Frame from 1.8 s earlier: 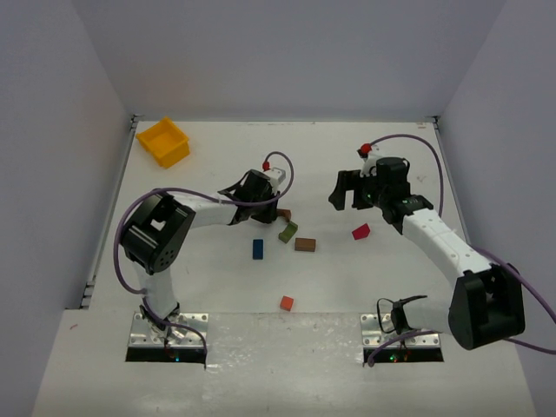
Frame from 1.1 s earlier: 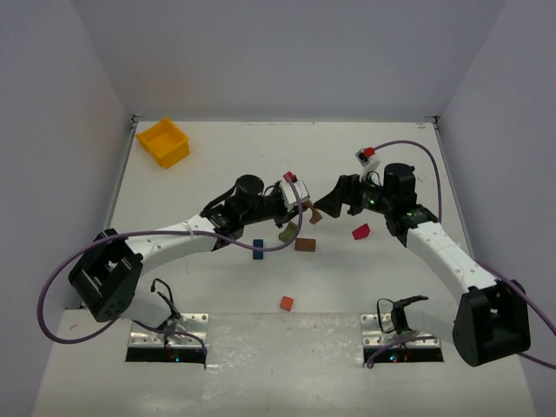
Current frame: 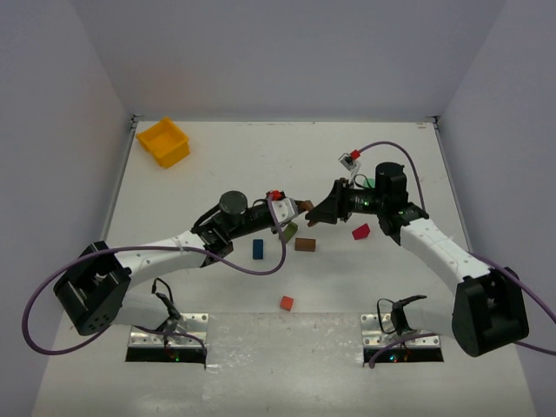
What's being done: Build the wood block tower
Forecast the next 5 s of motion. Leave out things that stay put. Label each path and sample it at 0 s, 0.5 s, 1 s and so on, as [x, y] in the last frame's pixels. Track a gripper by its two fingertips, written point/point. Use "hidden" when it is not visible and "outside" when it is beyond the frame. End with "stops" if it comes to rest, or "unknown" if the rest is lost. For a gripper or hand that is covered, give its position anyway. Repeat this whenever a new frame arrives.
brown arch block: [310, 213] [314, 210] [362, 179] [373, 178] [373, 183] [372, 185] stops
robot's left gripper: [306, 205]/[307, 208] [300, 190]/[311, 223] [258, 166]/[283, 186] [235, 165]/[264, 175] [230, 165]/[258, 173] [232, 166]/[259, 174] [233, 166]/[260, 175] stops
robot's right gripper: [306, 216]/[310, 214] [310, 213]/[313, 212] [356, 180]/[363, 182] [369, 177]/[377, 178] [369, 183]/[376, 184] [367, 185]/[374, 185] stops

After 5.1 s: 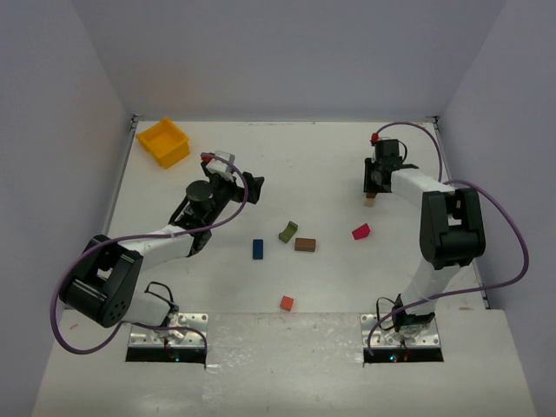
robot's left gripper: [237, 167]/[263, 178] [237, 167]/[263, 178] [238, 168]/[264, 178] [239, 170]/[265, 180] [239, 171]/[265, 181] [237, 170]/[263, 180] [224, 169]/[252, 174] [223, 173]/[251, 176] [221, 174]/[248, 176] stops
robot's right gripper: [367, 188]/[374, 189] [366, 189]/[374, 190] [365, 191]/[374, 192] [364, 192]/[375, 193] [362, 187]/[376, 188] [354, 170]/[383, 170] [324, 209]/[352, 202] [308, 221]/[333, 209] [281, 231]/[303, 214] [279, 238]/[298, 220] [278, 239]/[298, 221]

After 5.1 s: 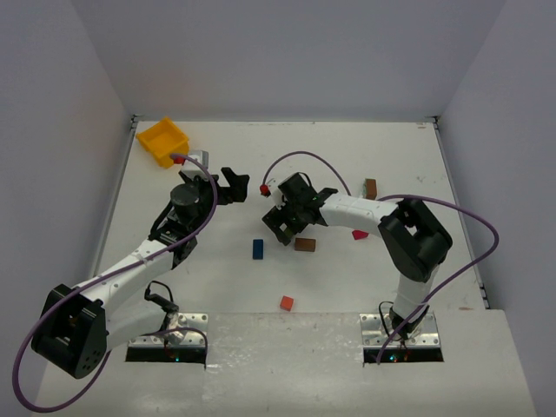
olive green arch block: [288, 232] [288, 232] [288, 232] [288, 232] [288, 232] [288, 232] [288, 232] [288, 232] [288, 232] [314, 209] [340, 186]
robot's right gripper: [278, 239]/[298, 221] [276, 243]/[294, 224] [274, 241]/[291, 221] [273, 242]/[289, 220] [269, 247]/[280, 223] [271, 243]/[284, 218] [275, 241]/[293, 220] [279, 240]/[296, 223] [282, 236]/[294, 225] [285, 220]/[295, 208] [331, 183]/[336, 166]

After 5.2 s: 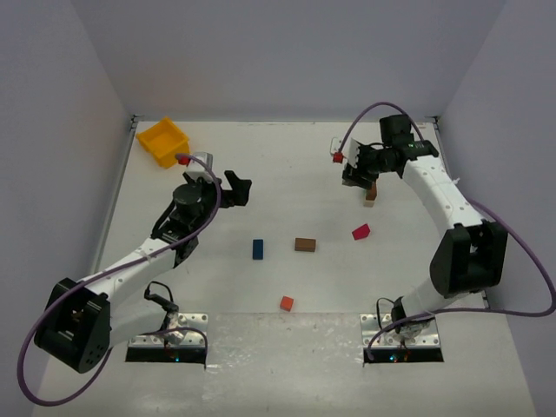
olive green arch block: [350, 177] [367, 179] [373, 179] [373, 182] [372, 183] [372, 183] [372, 183] [372, 184] [369, 182] [361, 180] [351, 184]
robot's left gripper: [223, 178]/[250, 181] [222, 173]/[251, 176] [213, 172]/[243, 173] [213, 170]/[243, 171] [214, 171]/[244, 172] [217, 171]/[246, 173] [218, 173]/[247, 175] stops
robot's right gripper: [347, 182]/[350, 166] [366, 185]/[367, 170] [374, 184]/[375, 169] [372, 189]/[373, 175] [372, 189]/[373, 175] [373, 189]/[373, 175] [373, 189]/[373, 175] [373, 190]/[373, 176] [371, 188]/[371, 174] [355, 181]/[356, 165] [348, 192]/[348, 177]

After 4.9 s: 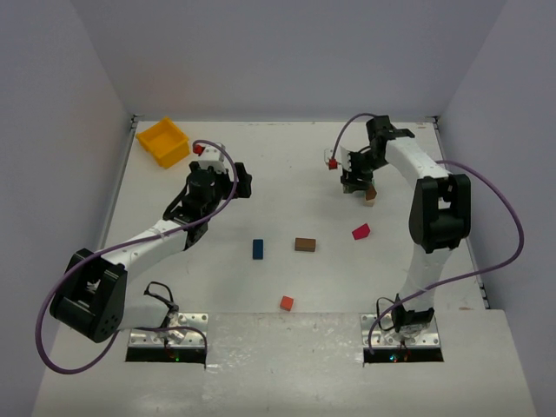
olive green arch block: [350, 184] [353, 184] [357, 182] [359, 180] [360, 179] [361, 177] [358, 174] [364, 175] [374, 180] stops
robot's right gripper: [348, 189]/[348, 175] [352, 189]/[352, 175] [356, 187]/[357, 173] [358, 185]/[359, 171] [359, 185]/[360, 170] [361, 181]/[362, 167] [356, 180]/[358, 165] [364, 172]/[366, 156] [372, 187]/[374, 172] stops

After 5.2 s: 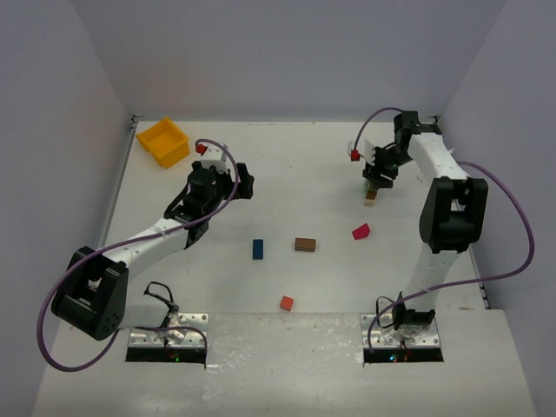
robot's left gripper: [224, 174]/[253, 177] [224, 174]/[253, 177] [224, 174]/[253, 177] [224, 174]/[253, 177] [224, 174]/[253, 178] [224, 174]/[253, 178] [225, 169]/[254, 173] [213, 175]/[242, 174] [208, 180]/[237, 176] stops
robot's right gripper: [373, 187]/[375, 173] [373, 188]/[374, 174] [373, 188]/[375, 174] [372, 189]/[374, 174] [372, 191]/[375, 173] [372, 194]/[375, 170] [361, 178]/[370, 150] [313, 189]/[339, 178] [285, 225]/[312, 215] [281, 232]/[308, 223] [266, 245]/[288, 227]

